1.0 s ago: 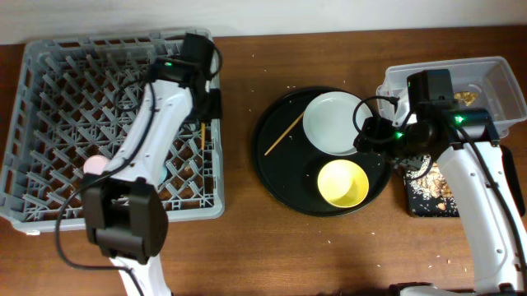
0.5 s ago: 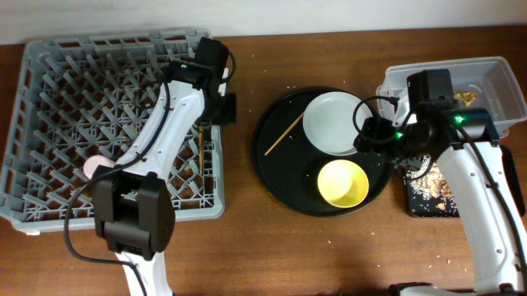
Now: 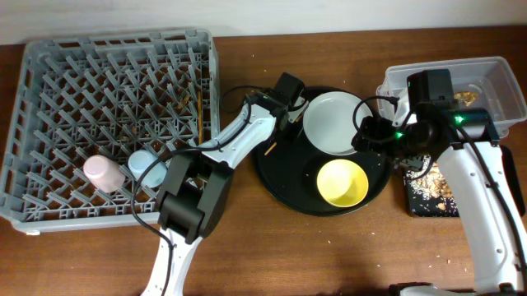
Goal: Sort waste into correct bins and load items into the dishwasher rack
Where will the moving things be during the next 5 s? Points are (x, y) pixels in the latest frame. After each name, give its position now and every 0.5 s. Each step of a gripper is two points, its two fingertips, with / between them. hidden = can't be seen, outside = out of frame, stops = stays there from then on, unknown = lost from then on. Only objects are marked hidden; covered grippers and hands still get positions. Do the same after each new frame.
wooden chopstick: (287, 132) (279, 116) (205, 119) stops
yellow bowl: (343, 183) (354, 175) (354, 175) (354, 175) (343, 172) (247, 136) (126, 95) (134, 114) (151, 127) stops
pale grey plate: (337, 123) (333, 118) (333, 118) (333, 118) (333, 118) (333, 118) (333, 118) (333, 118) (321, 115) (290, 106) (260, 97)
robot's left gripper: (279, 130)/(293, 139) (273, 125)/(273, 125) (203, 115)/(207, 115) (284, 125)/(298, 127) (335, 175)/(341, 177) (231, 119)/(231, 119) (104, 100)/(104, 100) (118, 109)/(118, 109) (155, 117)/(185, 118) (286, 121)/(306, 125) (260, 116)/(260, 116)
robot's right gripper: (353, 142)/(389, 155) (353, 142)/(389, 155) (353, 142)/(389, 155) (354, 139)/(392, 154) (409, 132)/(441, 161) stops

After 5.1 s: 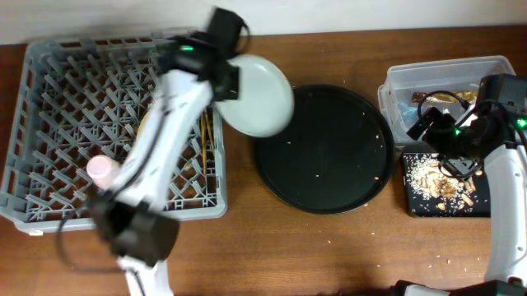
pale grey plate: (254, 95) (158, 99) (173, 137) stops
robot's left gripper: (218, 92)/(218, 92) (138, 104)/(138, 104) (175, 103)/(208, 109) (177, 100)/(228, 105) (177, 100)/(228, 105) (177, 101)/(228, 106) (177, 100)/(229, 105) (177, 100)/(228, 106) (167, 111)/(218, 118) (115, 145)/(163, 138) (128, 190)/(173, 185)
robot's right gripper: (409, 133)/(440, 162) (409, 133)/(440, 162) (409, 133)/(440, 162) (413, 118)/(443, 146) (351, 135)/(390, 143) (359, 155)/(409, 152) (393, 154)/(446, 154) (374, 176)/(416, 177) stops

